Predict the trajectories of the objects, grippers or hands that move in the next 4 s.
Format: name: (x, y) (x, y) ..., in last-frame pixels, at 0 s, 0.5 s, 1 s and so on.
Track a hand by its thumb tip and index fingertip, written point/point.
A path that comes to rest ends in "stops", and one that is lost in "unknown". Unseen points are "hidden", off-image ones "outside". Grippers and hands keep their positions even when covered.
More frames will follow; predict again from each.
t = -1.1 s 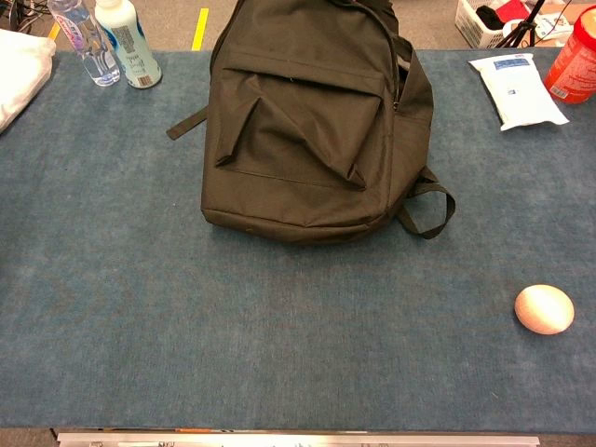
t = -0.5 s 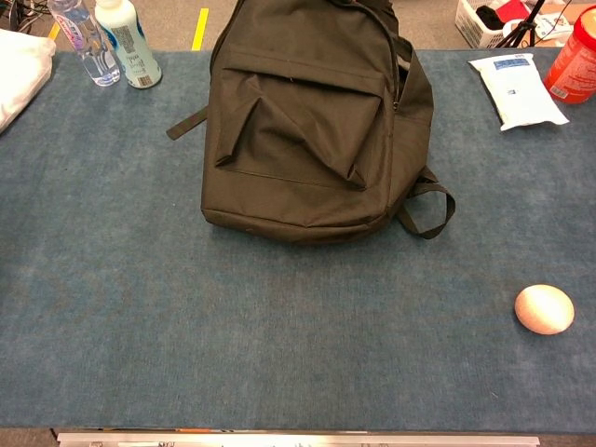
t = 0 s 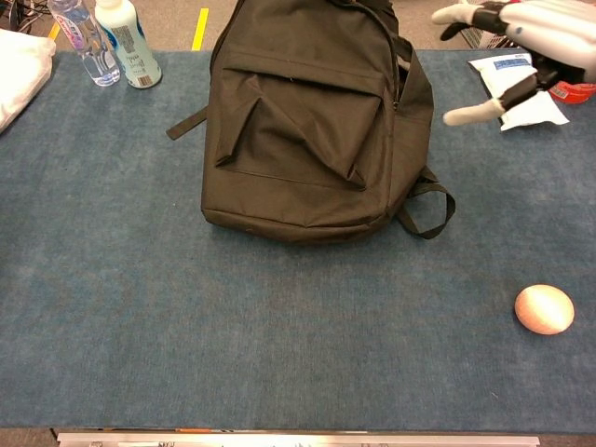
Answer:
black backpack: (314, 116) (314, 116) (313, 125) (313, 133) (315, 129) (315, 133) (314, 129) stops
right robot hand: (445, 118)/(433, 18) (347, 93)/(343, 15) (310, 108)/(307, 41) (314, 127)/(306, 61) (324, 124)/(314, 54) (328, 131)/(317, 59) (349, 129)/(336, 49) (406, 118)/(383, 14) outside

